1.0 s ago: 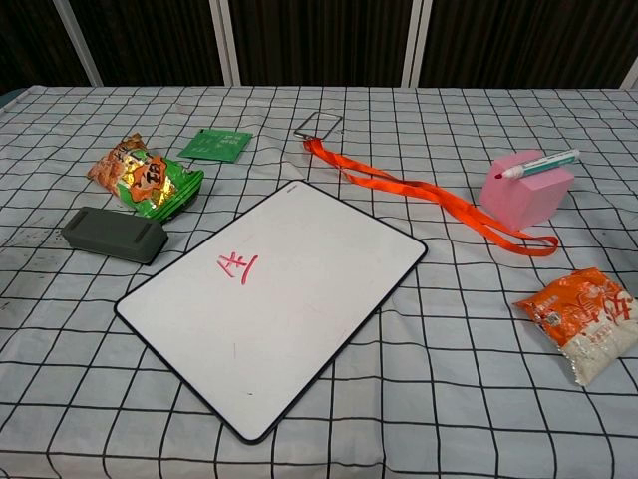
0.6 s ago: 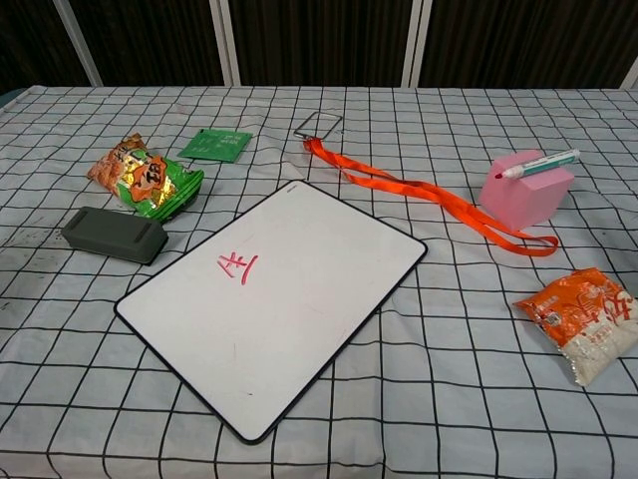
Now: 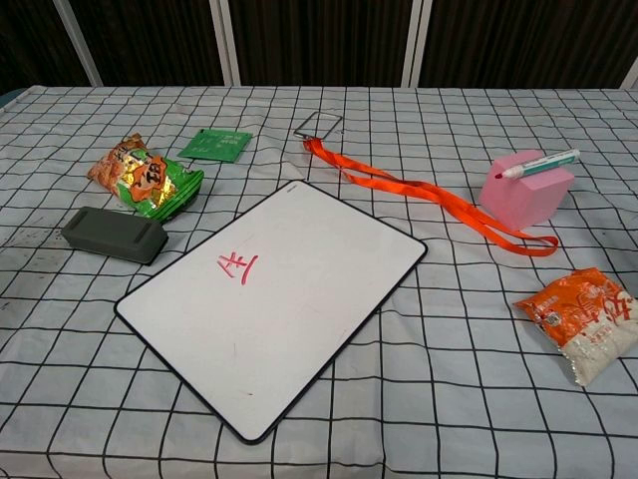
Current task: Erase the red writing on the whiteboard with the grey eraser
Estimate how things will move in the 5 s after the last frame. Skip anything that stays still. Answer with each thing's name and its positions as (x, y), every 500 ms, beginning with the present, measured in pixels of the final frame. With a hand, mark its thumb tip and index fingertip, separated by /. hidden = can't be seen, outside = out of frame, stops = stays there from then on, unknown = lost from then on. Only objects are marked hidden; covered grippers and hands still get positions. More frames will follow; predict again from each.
grey eraser: (115, 236) (115, 236) (115, 236) (115, 236) (115, 236) (115, 236) (115, 236) (115, 236) (115, 233) (148, 211) (214, 211)
left robot hand: outside outside (0, 190)/(11, 133) (27, 237)/(66, 186) (67, 243)/(99, 200) (76, 247)/(106, 206) (85, 245)/(110, 210) (91, 245)/(114, 212) (94, 243)/(115, 210) (124, 222)/(147, 188) (190, 221)/(212, 189)

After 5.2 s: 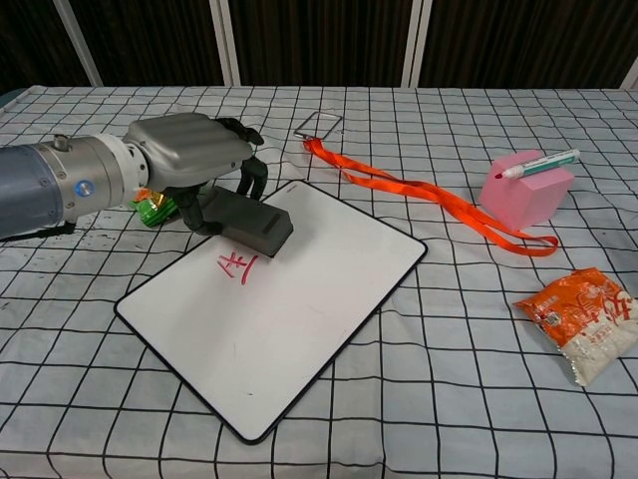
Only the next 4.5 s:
grey eraser: (243, 221) (249, 233) (214, 259) (220, 256) (229, 228) (191, 190) (131, 161) (29, 183) (32, 216) (37, 232)
left robot hand: (220, 229)/(240, 199) (227, 241)/(247, 210) (190, 266)/(215, 234) (196, 263)/(223, 231) (206, 236)/(230, 205) (168, 200)/(193, 167) (105, 173)/(134, 137) (0, 196)/(28, 161) (2, 229)/(28, 195) (8, 252)/(41, 205)

